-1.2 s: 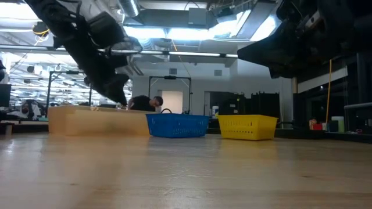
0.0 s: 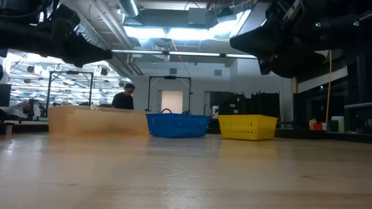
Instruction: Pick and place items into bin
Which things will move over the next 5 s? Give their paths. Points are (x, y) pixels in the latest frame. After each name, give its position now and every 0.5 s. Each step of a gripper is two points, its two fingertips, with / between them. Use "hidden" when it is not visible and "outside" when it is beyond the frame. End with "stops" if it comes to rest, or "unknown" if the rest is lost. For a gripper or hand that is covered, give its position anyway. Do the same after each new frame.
robot's left gripper: (114, 56)/(114, 56) (105, 61)/(105, 61) (104, 58)/(104, 58) stops
robot's right gripper: (230, 43)/(230, 43) (247, 33)/(247, 33) (275, 39)/(275, 39) (292, 45)/(292, 45) (296, 46)/(296, 46) (296, 46)/(296, 46) (299, 45)/(299, 45) (315, 41)/(314, 41) stops

